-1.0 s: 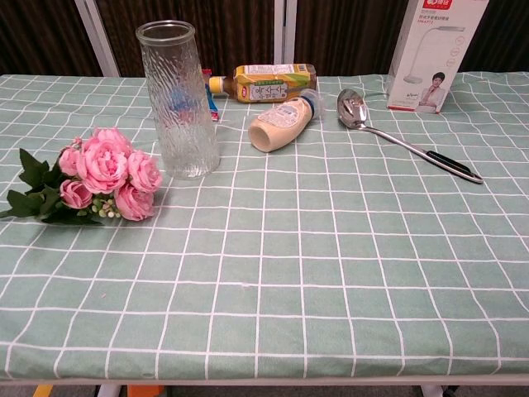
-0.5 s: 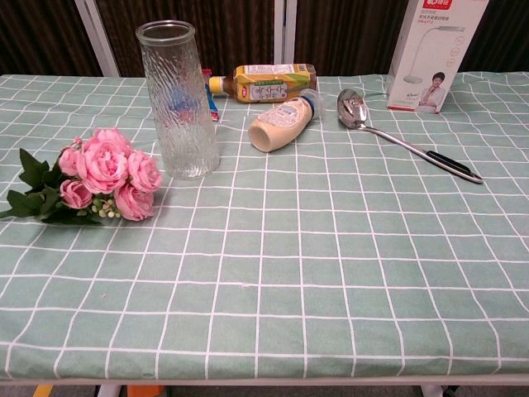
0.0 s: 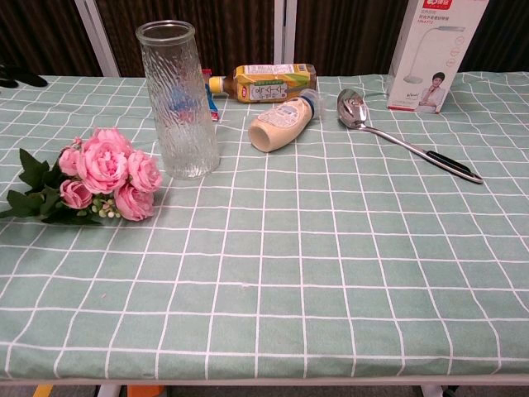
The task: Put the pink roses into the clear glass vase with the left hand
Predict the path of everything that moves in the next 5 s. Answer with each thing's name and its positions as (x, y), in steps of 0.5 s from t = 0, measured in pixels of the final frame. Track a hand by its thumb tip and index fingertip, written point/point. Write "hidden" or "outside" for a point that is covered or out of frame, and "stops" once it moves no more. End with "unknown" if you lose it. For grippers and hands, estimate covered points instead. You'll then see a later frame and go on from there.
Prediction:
pink rose bouquet: (88, 181) (88, 184) (87, 192) (83, 188) (55, 161) (23, 73) hidden hidden (152, 17) (149, 20) (147, 30)
left robot hand: (0, 156)/(45, 84) (69, 203)/(105, 123) (103, 232)/(146, 157) (111, 215)/(139, 155) (86, 182)/(96, 133) (36, 98)/(40, 48) outside outside outside outside outside

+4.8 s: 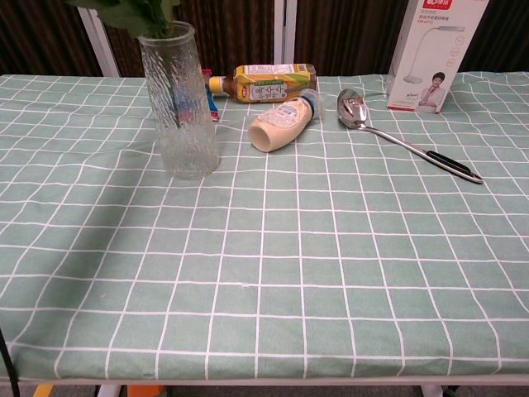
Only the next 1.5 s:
pink rose bouquet: (142, 27) (155, 35) stops

